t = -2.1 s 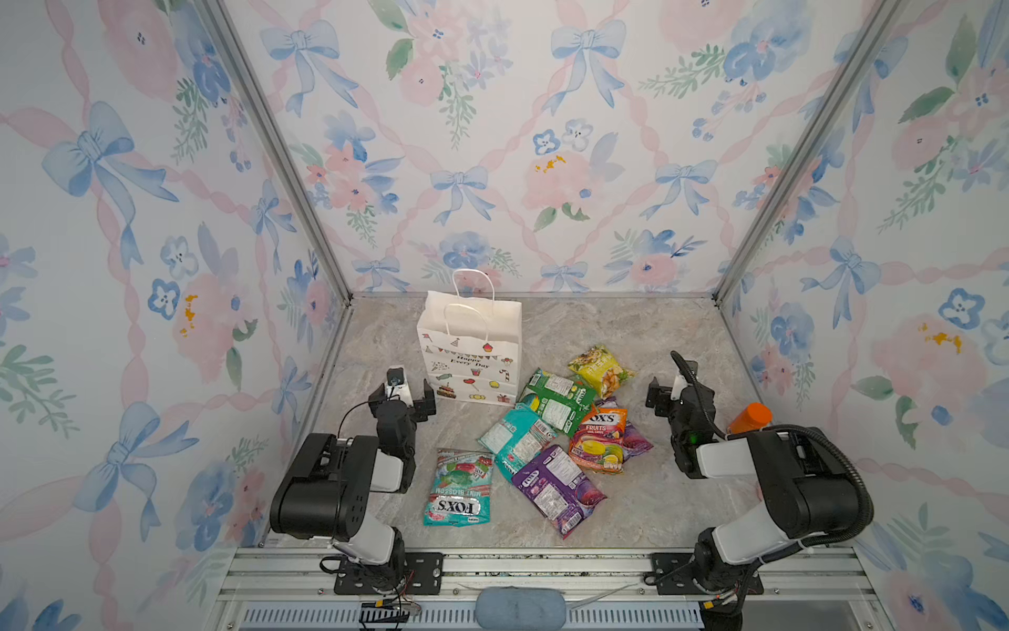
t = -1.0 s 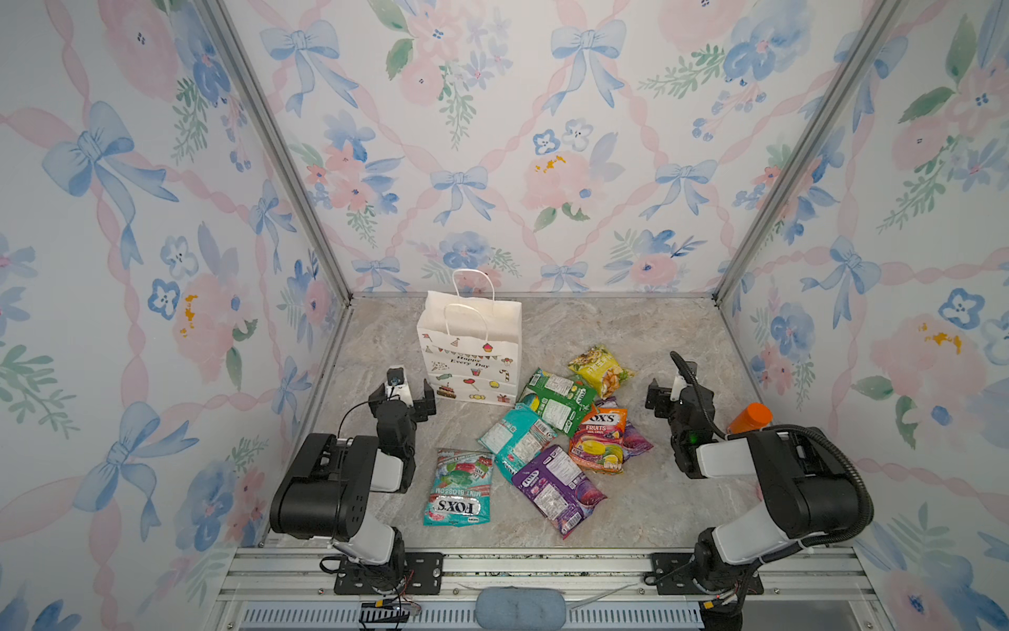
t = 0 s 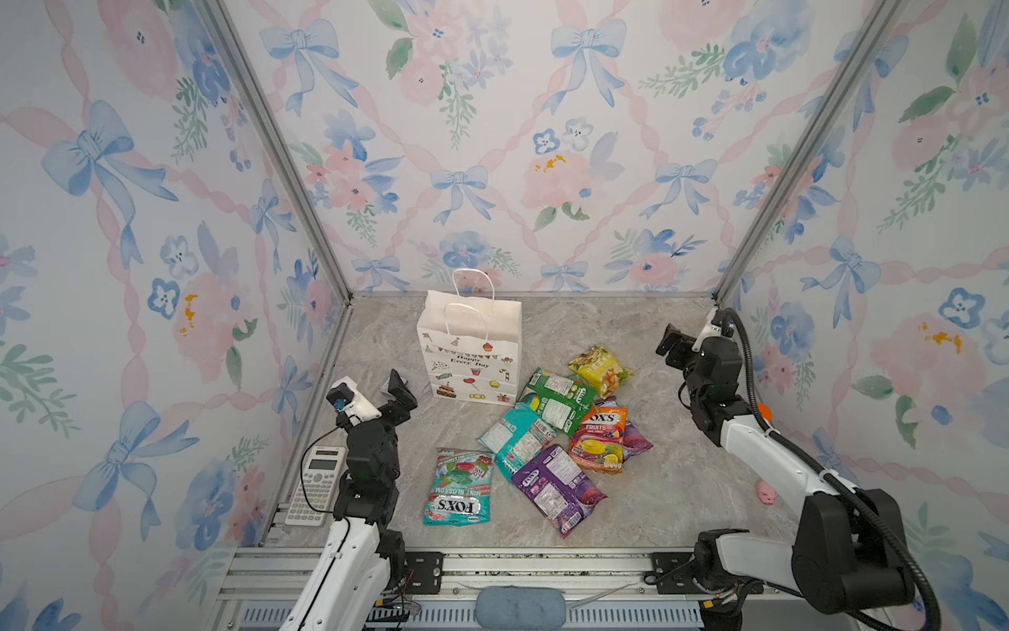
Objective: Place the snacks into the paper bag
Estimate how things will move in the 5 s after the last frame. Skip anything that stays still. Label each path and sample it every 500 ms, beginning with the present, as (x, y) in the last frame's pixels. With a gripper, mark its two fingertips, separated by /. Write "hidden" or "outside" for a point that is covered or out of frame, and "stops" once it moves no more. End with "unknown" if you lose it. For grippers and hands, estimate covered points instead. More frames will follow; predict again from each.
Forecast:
robot's left gripper: (357, 392)/(395, 372) (388, 362)/(416, 349) (448, 373)/(469, 360) (472, 363)/(495, 347) (475, 353)/(499, 337) (475, 349)/(501, 333) (479, 345)/(501, 333) (468, 343)/(483, 335) (460, 335)/(484, 324) (465, 342)/(484, 334) (464, 328)/(466, 328)
robot's right gripper: (670, 330)/(708, 343) (628, 331)/(664, 340) (608, 348)/(645, 351) (603, 350)/(640, 350) (604, 352)/(641, 351) (603, 355)/(640, 353) (603, 355)/(640, 354) (600, 356)/(637, 354) (598, 357)/(634, 355) stops

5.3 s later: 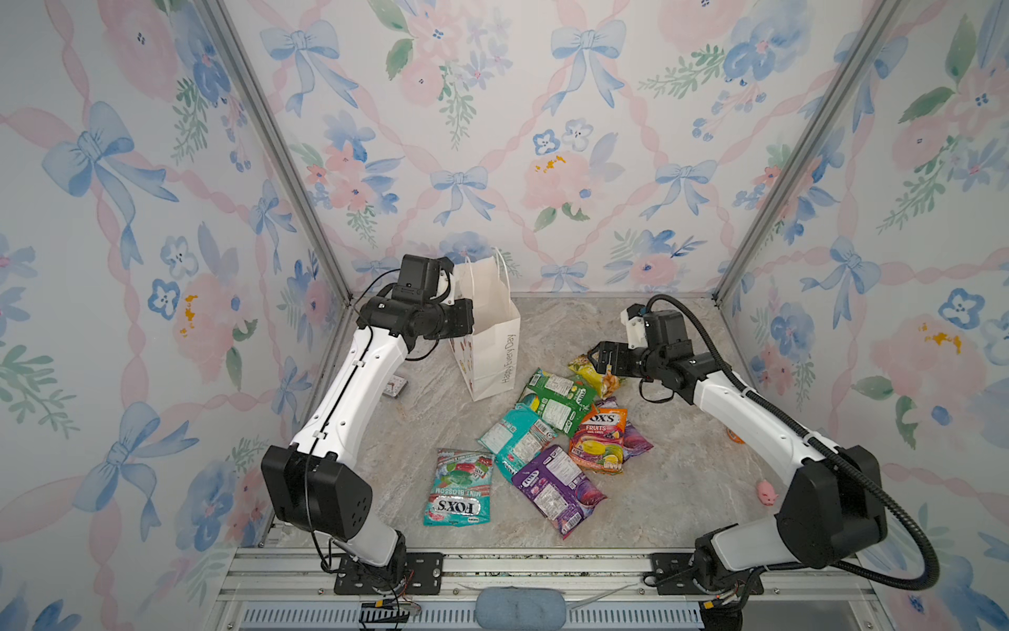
orange Fox's candy packet: (599, 439) (599, 439) (599, 439) (599, 439) (599, 439) (599, 439) (599, 438) (597, 437) (593, 431) (604, 392) (593, 328)
robot's right gripper: (588, 356)/(621, 359) (582, 359)/(613, 364) (583, 364)/(615, 368) (576, 368)/(607, 367) (562, 392)/(588, 387) (587, 433)/(613, 432) (608, 442)/(631, 449) (602, 437)/(615, 444) (605, 435)/(606, 435) (615, 393)/(616, 394) (602, 331)/(603, 331)

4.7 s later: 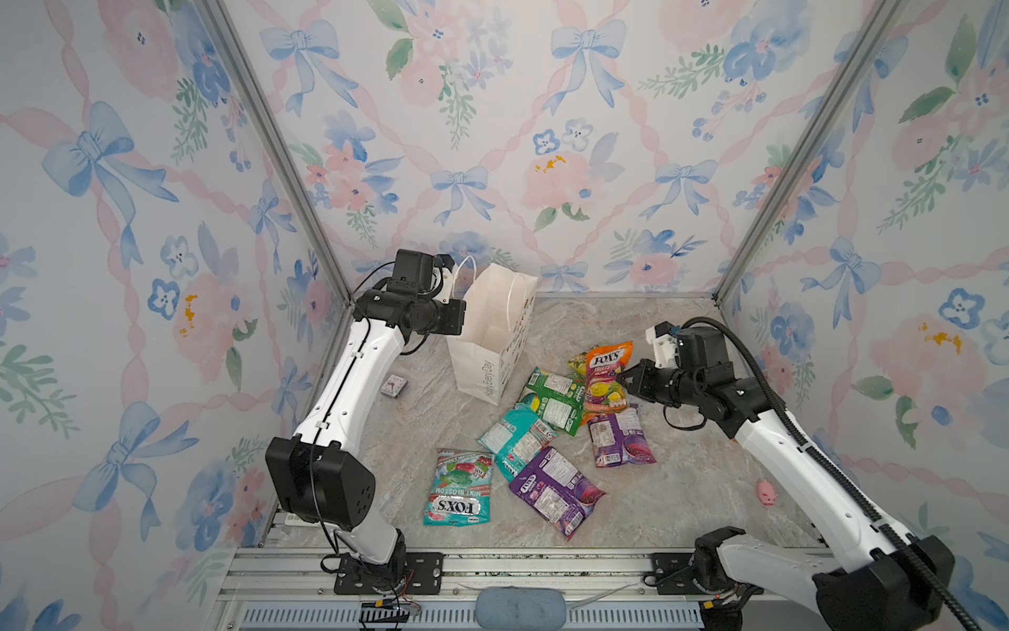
orange Fox's candy packet: (607, 379) (587, 303) (577, 252) (541, 226) (510, 239) (506, 272) (512, 286) (497, 284) (490, 291) (494, 293) (500, 294)
robot's right gripper: (617, 379)/(618, 379) (596, 305)/(596, 305) (581, 249)/(582, 249) (540, 217)/(541, 217) (504, 238)/(505, 239) (509, 265)/(510, 265) (512, 281)/(513, 281) (497, 277)/(498, 277) (493, 293)/(494, 293) (497, 295)/(498, 295) (499, 278)/(500, 278)

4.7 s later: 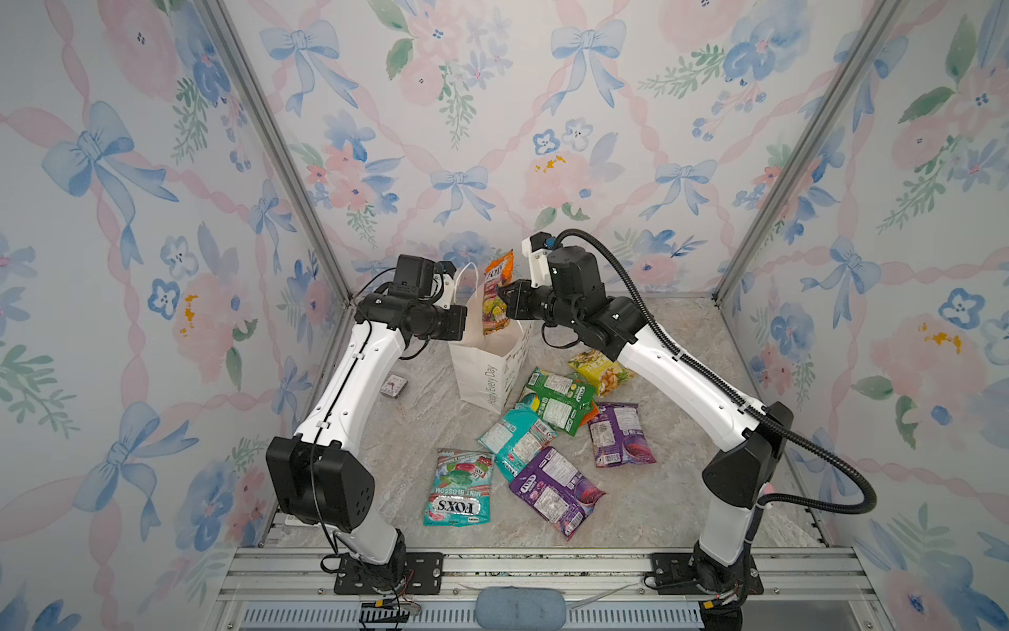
robot's right gripper: (499, 291)/(500, 291) (502, 277)/(503, 277) (502, 295)/(503, 295) (493, 292)/(494, 293) (492, 291)/(493, 291) (496, 288)/(497, 289) (501, 287)/(502, 288) (497, 292)/(498, 293) (484, 300)/(492, 302) (495, 284)/(522, 292) (518, 312)/(543, 321)

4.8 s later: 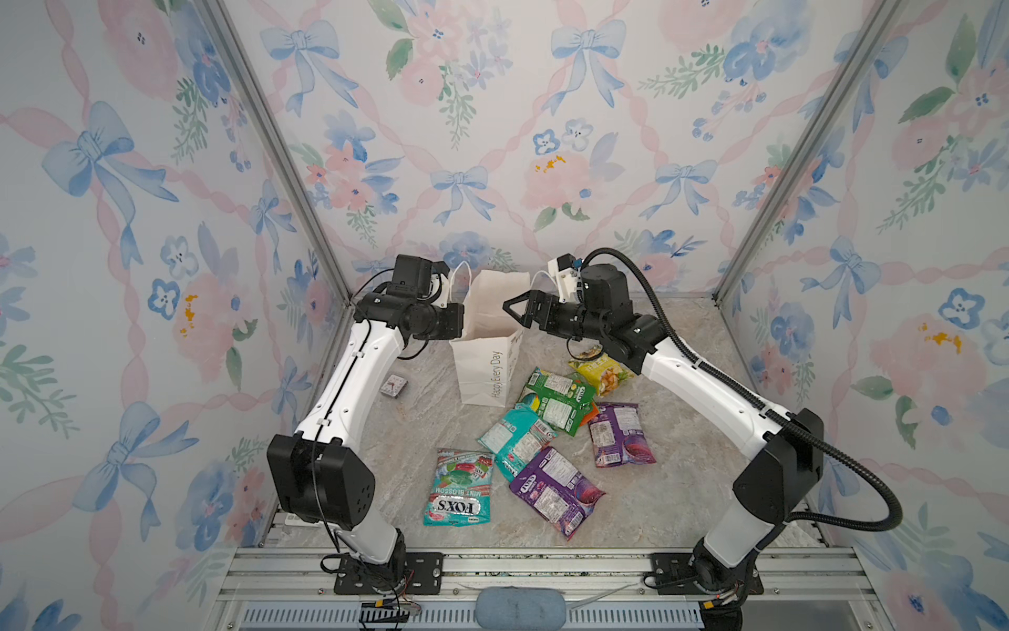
purple snack packet: (557, 491) (557, 491) (557, 491) (557, 491) (557, 491) (557, 489) (558, 481) (551, 450) (523, 394) (500, 340) (488, 290)
robot's right gripper: (505, 304)/(532, 314) (541, 303)/(561, 314) (559, 374)/(582, 378) (563, 462)/(588, 457) (562, 472)/(585, 466) (561, 482)/(580, 475) (568, 477)/(570, 476) (565, 442)/(568, 441) (552, 393)/(554, 392) (516, 330)/(518, 330) (514, 281)/(516, 281)

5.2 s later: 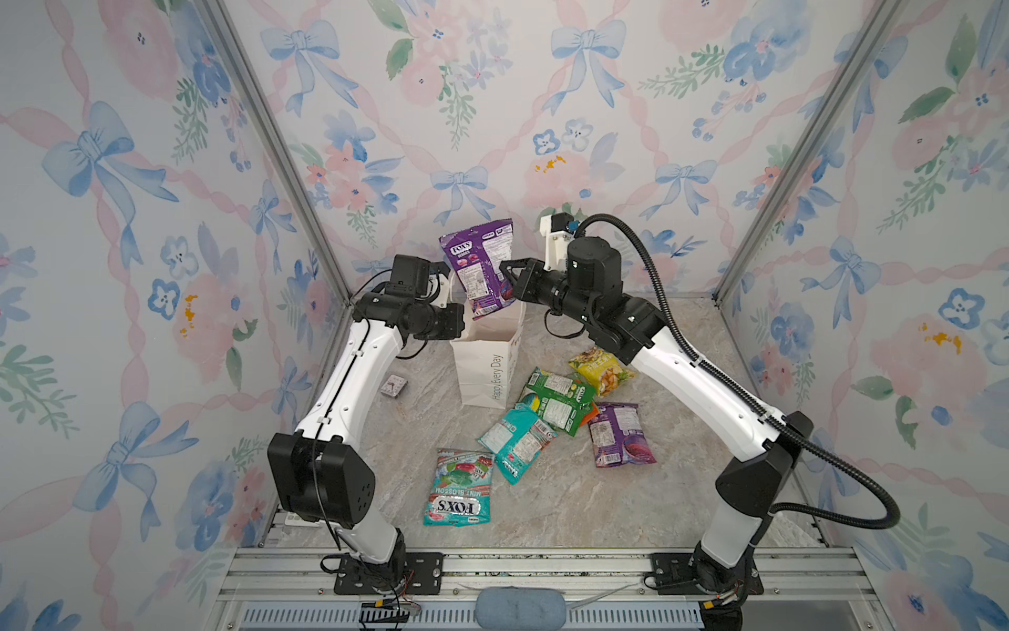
purple snack packet: (482, 267) (490, 270) (497, 274) (497, 280) (495, 287) (494, 293) (494, 300) (496, 310) (498, 327) (500, 338) (500, 338)
robot's right gripper: (504, 265)/(506, 265) (494, 260)/(496, 260) (508, 274)/(510, 275) (515, 278)/(517, 279) (510, 281)/(512, 282) (500, 288)/(502, 289) (499, 288)/(501, 289) (491, 282)/(509, 296) (482, 270)/(504, 283) (478, 271)/(495, 282) (477, 276)/(487, 283)

